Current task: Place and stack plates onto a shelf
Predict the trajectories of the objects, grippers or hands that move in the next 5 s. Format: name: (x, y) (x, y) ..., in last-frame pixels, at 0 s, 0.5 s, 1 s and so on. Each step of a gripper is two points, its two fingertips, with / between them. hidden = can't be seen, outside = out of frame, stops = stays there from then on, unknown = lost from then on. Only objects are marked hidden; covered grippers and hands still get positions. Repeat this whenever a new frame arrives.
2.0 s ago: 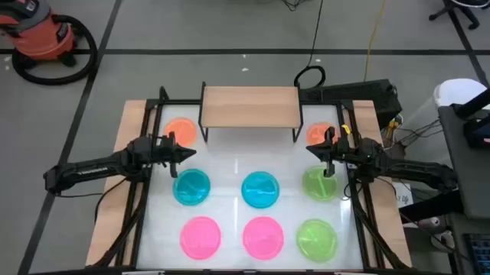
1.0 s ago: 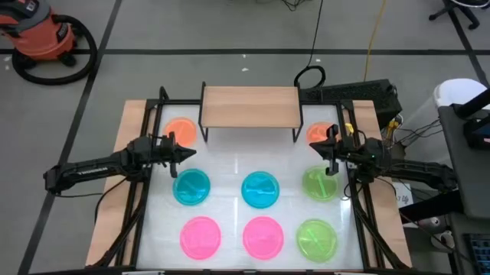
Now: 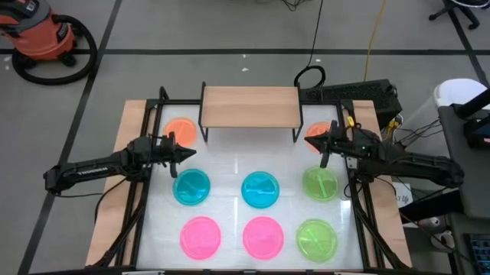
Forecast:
robot's right gripper: (305, 138)/(305, 138) (302, 136)/(302, 136) (302, 144)/(302, 144) (298, 164)/(298, 164) (306, 194)/(306, 194) (308, 199)/(308, 198) (309, 202)/(311, 193) (312, 200)/(315, 191) (316, 198)/(319, 190) (317, 195)/(317, 195) (313, 197)/(313, 197)

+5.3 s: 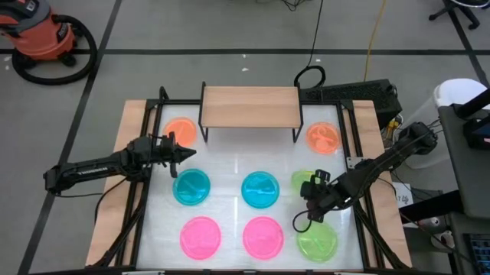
green plate: (309, 186) (286, 157) (276, 117) (272, 107) stops
robot's left gripper: (196, 152)/(196, 153) (196, 152)/(196, 153) (196, 152)/(196, 153) (196, 152)/(196, 153) (196, 152)/(196, 153) (196, 152)/(196, 153) (196, 152)/(196, 153) (196, 152)/(196, 152) (195, 151)/(195, 151) (208, 166)/(208, 166) (228, 174)/(226, 180)
robot's right gripper: (307, 196)/(307, 196) (285, 171)/(285, 171) (272, 123)/(272, 123) (264, 119)/(264, 119) (266, 116)/(266, 116) (265, 118)/(267, 115) (263, 124)/(265, 117) (265, 125)/(268, 118) (265, 157)/(267, 149) (269, 174)/(269, 165) (284, 169)/(285, 161)

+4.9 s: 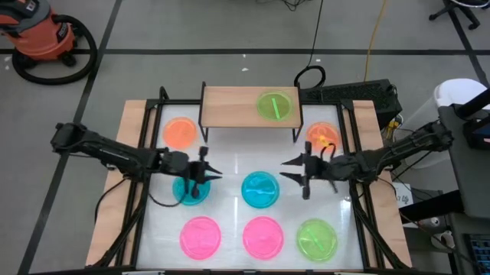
blue plate: (260, 189) (260, 189) (260, 189) (260, 189) (260, 189) (261, 186) (261, 183) (260, 176) (265, 141) (274, 99) (275, 99)
robot's left gripper: (223, 174)/(222, 177) (240, 186)/(235, 194) (247, 194)/(241, 201) (248, 192)/(242, 198) (246, 192)/(244, 195) (247, 193)/(245, 196) (245, 195)/(245, 195) (245, 192)/(245, 192) (248, 157)/(248, 157) (261, 109)/(261, 109) (264, 109)/(263, 112)
robot's right gripper: (280, 171)/(281, 163) (296, 165)/(296, 157) (296, 165)/(296, 157) (296, 165)/(296, 157) (296, 165)/(296, 157) (296, 165)/(296, 157) (296, 165)/(296, 157) (296, 165)/(296, 157) (300, 161)/(300, 153) stops

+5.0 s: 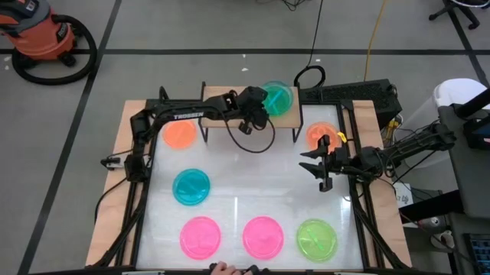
robot's left gripper: (264, 109)/(263, 112) (263, 101)/(260, 111) (236, 105)/(236, 116) (225, 136)/(226, 144) (221, 147)/(222, 156) stops
robot's right gripper: (300, 163)/(300, 155) (300, 163)/(300, 155) (292, 168)/(293, 161) (280, 174)/(281, 167) (294, 198)/(295, 192) (299, 209)/(300, 203) (310, 204)/(309, 197) (306, 214)/(305, 207) (311, 224)/(310, 217) (307, 226)/(306, 219) (310, 221)/(310, 220)

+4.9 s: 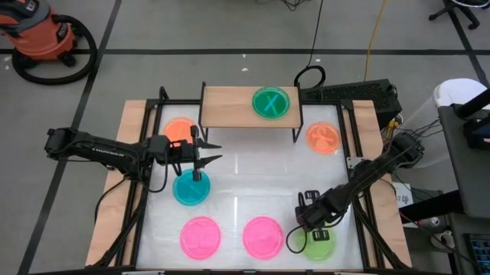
green plate: (315, 240) (305, 226) (276, 154) (268, 100) (271, 99) (271, 102) stops
robot's left gripper: (222, 147)/(222, 155) (222, 147)/(222, 155) (222, 147)/(222, 155) (222, 147)/(222, 155) (222, 147)/(222, 155) (222, 147)/(222, 155) (222, 151)/(223, 159) (209, 178)/(208, 185) (189, 202)/(188, 209) (186, 202)/(185, 208) (187, 198)/(185, 204)
robot's right gripper: (310, 221)/(310, 220) (304, 207)/(304, 207) (291, 141)/(291, 141) (285, 95)/(285, 95) (287, 93)/(287, 93) (287, 93)/(290, 92) (291, 102)/(294, 97) (288, 145)/(289, 138) (284, 158)/(285, 149) stops

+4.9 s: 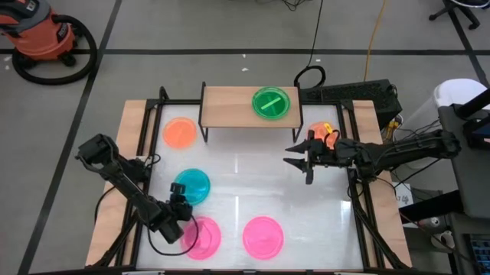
blue plate: (191, 187) (191, 185) (216, 166) (242, 141) (266, 101) (270, 102) stops
robot's left gripper: (186, 199)/(185, 205) (186, 201)/(186, 201) (196, 196)/(196, 197) (233, 154)/(233, 154) (257, 114)/(256, 115) (261, 107)/(260, 113) (233, 94)/(234, 105) (199, 106)/(202, 117) (204, 123)/(207, 133) stops
robot's right gripper: (284, 158)/(285, 150) (284, 159)/(285, 150) (284, 158)/(285, 150) (284, 154)/(285, 146) (284, 150)/(286, 142) (284, 151)/(286, 142) (285, 151)/(287, 143) (296, 148)/(300, 140) (309, 156)/(313, 149) (317, 157)/(321, 150) (317, 152)/(321, 146)

